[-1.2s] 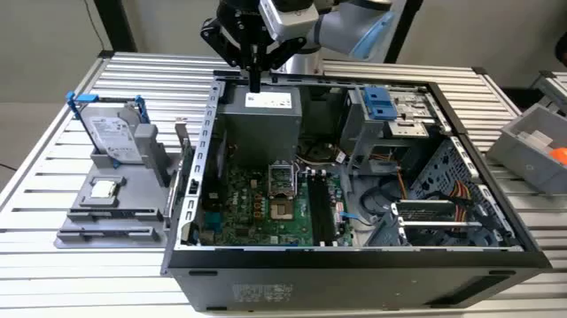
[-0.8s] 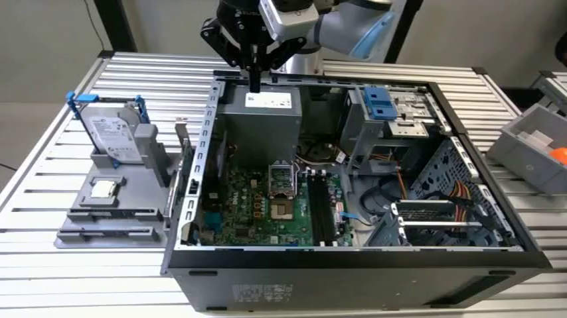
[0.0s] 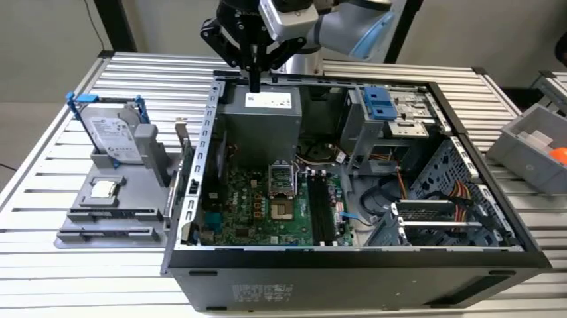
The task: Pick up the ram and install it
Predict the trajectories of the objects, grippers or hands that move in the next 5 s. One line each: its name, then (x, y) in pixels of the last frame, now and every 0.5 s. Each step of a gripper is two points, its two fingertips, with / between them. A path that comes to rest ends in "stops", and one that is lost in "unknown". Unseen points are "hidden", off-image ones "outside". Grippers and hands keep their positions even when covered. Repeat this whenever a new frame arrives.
gripper: (256, 89)/(256, 89) (255, 89)/(255, 89) (252, 89)/(252, 89) (249, 89)/(249, 89) (246, 89)/(246, 89) (243, 89)/(243, 89) (240, 89)/(240, 89) (238, 88)/(238, 88) (235, 88)/(235, 88) (232, 88)/(232, 88) (228, 88)/(228, 88)

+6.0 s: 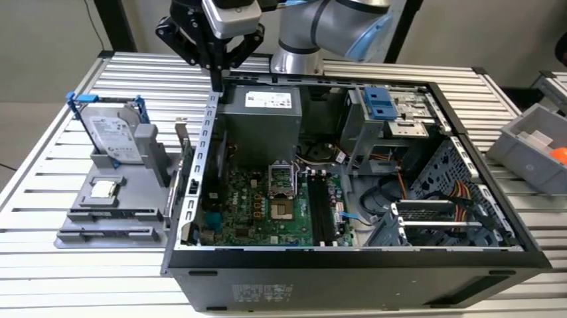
gripper: (221, 88)/(221, 88) (218, 88)/(218, 88) (215, 88)/(215, 88) (211, 88)/(211, 88) (208, 88)/(208, 88) (205, 87)/(205, 87) (202, 87)/(202, 87) (199, 87)/(199, 87) (195, 87)/(195, 87) (192, 87)/(192, 87) (189, 87)/(189, 87)

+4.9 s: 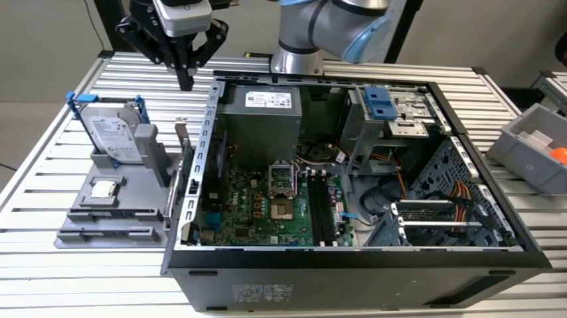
gripper: (190, 87)/(190, 87) (187, 87)/(187, 87) (184, 87)/(184, 87) (180, 87)/(180, 87) (176, 86)/(176, 86) (171, 86)/(171, 86) (166, 86)/(166, 86) (161, 86)/(161, 86) (157, 86)/(157, 86) (152, 86)/(152, 86) (148, 86)/(148, 86)

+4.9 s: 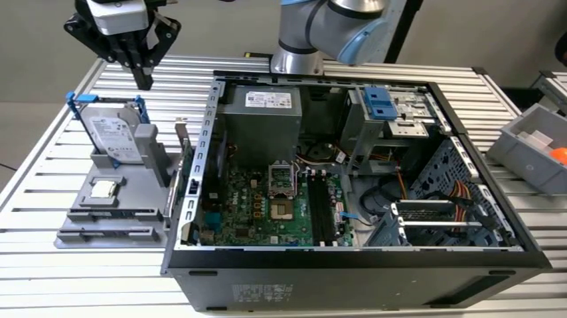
gripper: (148, 86)/(148, 86) (144, 85)/(144, 85) (139, 85)/(139, 85) (135, 85)/(135, 85) (130, 85)/(130, 85) (125, 85)/(125, 85) (119, 85)/(119, 85) (114, 85)/(114, 85) (108, 84)/(108, 84) (103, 84)/(103, 84) (97, 84)/(97, 84)

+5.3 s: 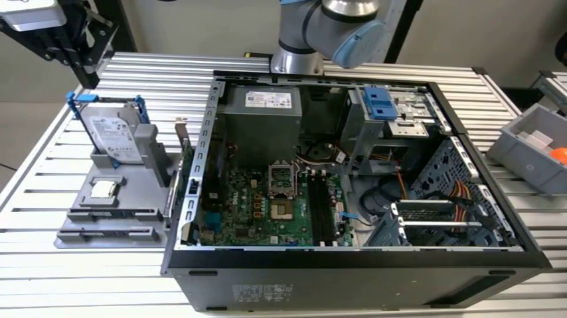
gripper: (94, 84)/(94, 84) (88, 84)/(88, 84) (84, 84)/(84, 84) (83, 84)/(83, 84) (83, 84)/(83, 84) (82, 85)/(82, 85) (81, 88)/(81, 88) (80, 89)/(80, 89) (78, 91)/(78, 91) stops

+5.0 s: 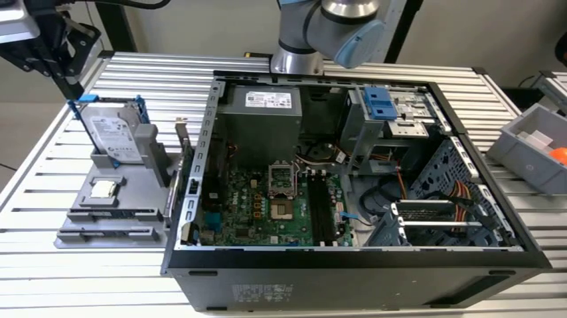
gripper: (76, 94)/(76, 94) (75, 96)/(75, 96) (73, 97)/(73, 97) (71, 99)/(71, 99) (70, 101)/(70, 101) (68, 103)/(68, 103) (66, 105)/(66, 105) (64, 108)/(64, 108) (62, 111)/(62, 111) (60, 114)/(60, 114) (57, 118)/(57, 118)

